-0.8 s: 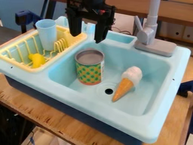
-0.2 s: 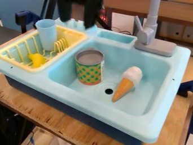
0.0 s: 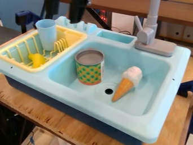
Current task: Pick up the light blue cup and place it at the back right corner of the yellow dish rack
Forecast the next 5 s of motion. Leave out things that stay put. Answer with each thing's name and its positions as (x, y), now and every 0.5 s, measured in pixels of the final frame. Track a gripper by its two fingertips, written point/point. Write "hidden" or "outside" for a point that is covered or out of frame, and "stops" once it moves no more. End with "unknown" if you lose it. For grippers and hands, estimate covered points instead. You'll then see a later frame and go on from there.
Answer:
light blue cup: (47, 34) (47, 34) (47, 34) (47, 34) (47, 34) (49, 32) (51, 24) (57, 24) (66, 31) (66, 34) (66, 37)
black robot gripper: (51, 15)/(74, 23) (41, 22)/(59, 29) (37, 25)/(52, 32) (42, 24)/(57, 30) (49, 29)/(60, 34) (53, 32)/(57, 35) (55, 23)/(58, 25) (60, 23)/(64, 25) (68, 29)/(71, 32) (68, 31)/(75, 34) (68, 33)/(79, 36)

